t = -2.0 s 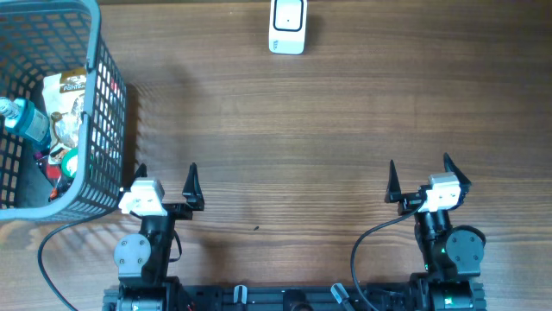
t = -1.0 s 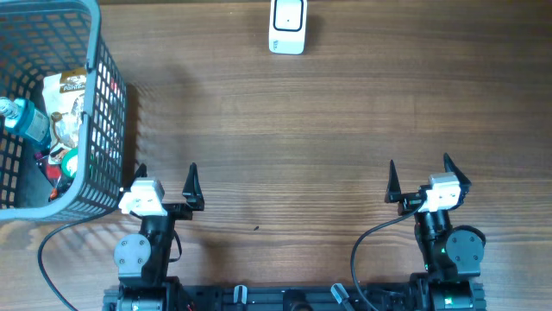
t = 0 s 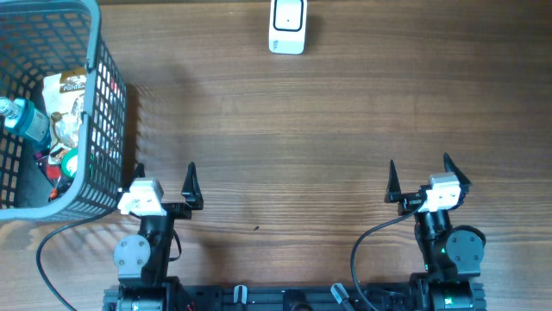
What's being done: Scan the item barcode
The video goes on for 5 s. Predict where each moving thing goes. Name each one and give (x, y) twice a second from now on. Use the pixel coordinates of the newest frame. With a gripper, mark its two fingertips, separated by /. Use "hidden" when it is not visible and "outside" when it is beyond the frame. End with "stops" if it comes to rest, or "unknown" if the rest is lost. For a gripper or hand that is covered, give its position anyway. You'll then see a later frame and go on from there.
robot's left gripper: (143, 164)/(189, 164) (150, 160)/(196, 164) (162, 163)/(206, 172) (149, 132)/(197, 138) (147, 106)/(193, 101) (4, 100)/(35, 48) outside outside/(9, 87) (9, 139)/(22, 101) (13, 130)/(20, 108) (14, 132)/(20, 114)

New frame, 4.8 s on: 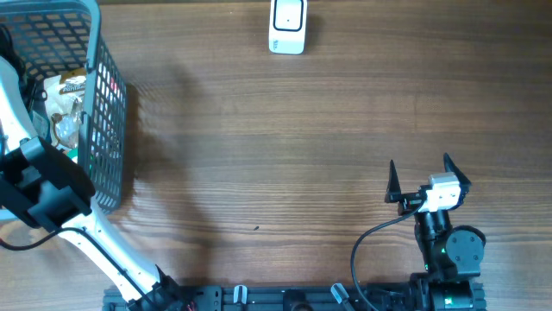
blue mouthwash bottle: (28, 120) (24, 122) (25, 105) (28, 76) (89, 39) (190, 45) (235, 86) (245, 115) (253, 118) (259, 120) (263, 122)
robot's left gripper: (13, 130)/(19, 112) (13, 135)/(20, 116) outside outside (53, 35)/(64, 5) (172, 36)/(194, 17) (215, 74)/(239, 66) (233, 99)/(255, 95) (238, 99)/(260, 95) (248, 107)/(276, 104) (239, 104)/(282, 99)

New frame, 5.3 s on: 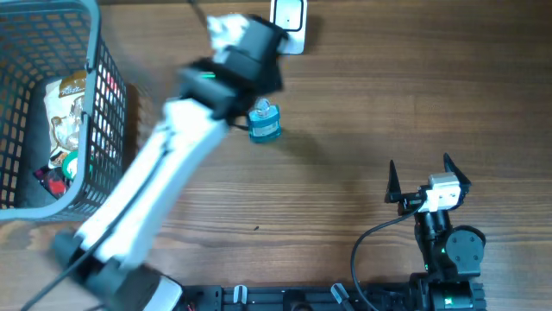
jar with green lid: (74, 163) (74, 163) (74, 163) (74, 163) (74, 163) (74, 163) (74, 163) (74, 163) (72, 163) (61, 163) (51, 165)
small red and black packet: (53, 182) (53, 182) (53, 182) (53, 182) (53, 182) (53, 182) hidden hidden hidden (52, 185) (45, 194)
robot's left gripper: (213, 77)/(262, 67) (11, 99)/(47, 50) (2, 122)/(25, 74) (26, 130)/(43, 86) (46, 152)/(61, 110) (63, 176)/(78, 135) (83, 193)/(97, 155) (88, 186)/(95, 163) (83, 184)/(92, 160) (46, 160)/(54, 128) (23, 143)/(29, 85)

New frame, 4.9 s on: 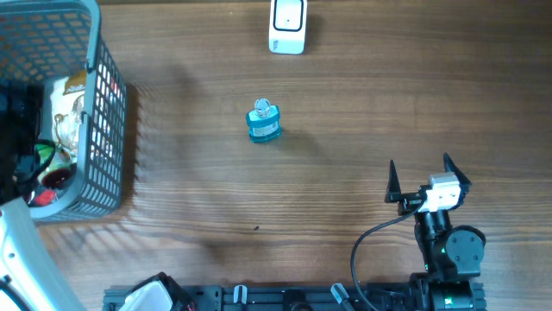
robot's left gripper: (25, 134)/(29, 84) (13, 143)/(27, 92) (2, 153)/(38, 120) (24, 189)/(56, 156) (33, 182)/(58, 155) (31, 182)/(60, 151) (37, 178)/(58, 156) (36, 176)/(56, 153) (21, 174)/(50, 139) (36, 178)/(63, 147) (37, 170)/(56, 147)

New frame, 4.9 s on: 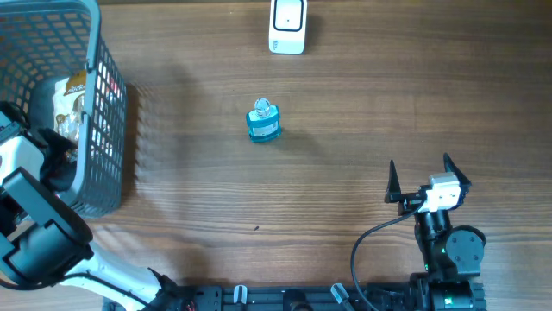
jar with green lid: hidden hidden hidden hidden (17, 97) (33, 64) (150, 73) (200, 105) (213, 127) (218, 136) (219, 138)
robot's left gripper: (37, 172)/(57, 147) (40, 167)/(54, 151) (42, 174)/(58, 156) (14, 149)/(30, 128) (3, 117)/(18, 94) (52, 74)/(61, 55) (158, 89)/(174, 73) (196, 116)/(215, 102) (213, 139)/(233, 129) (209, 144)/(233, 134) (212, 144)/(235, 134)

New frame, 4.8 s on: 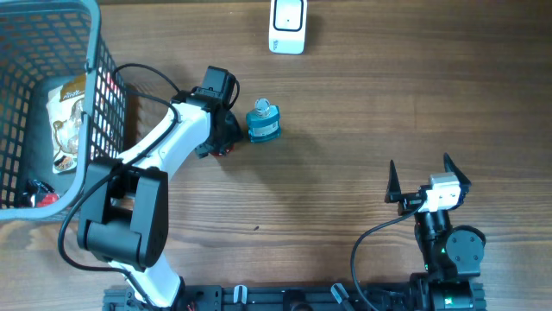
robot's left gripper: (209, 146)/(233, 136) (210, 148)/(240, 136) (194, 135)/(233, 118) (14, 112)/(41, 59) (8, 170)/(18, 121) (21, 202)/(37, 159) (35, 197)/(61, 161) (35, 201)/(60, 171) (38, 203)/(63, 176) (44, 207)/(68, 182) (53, 206)/(59, 200)

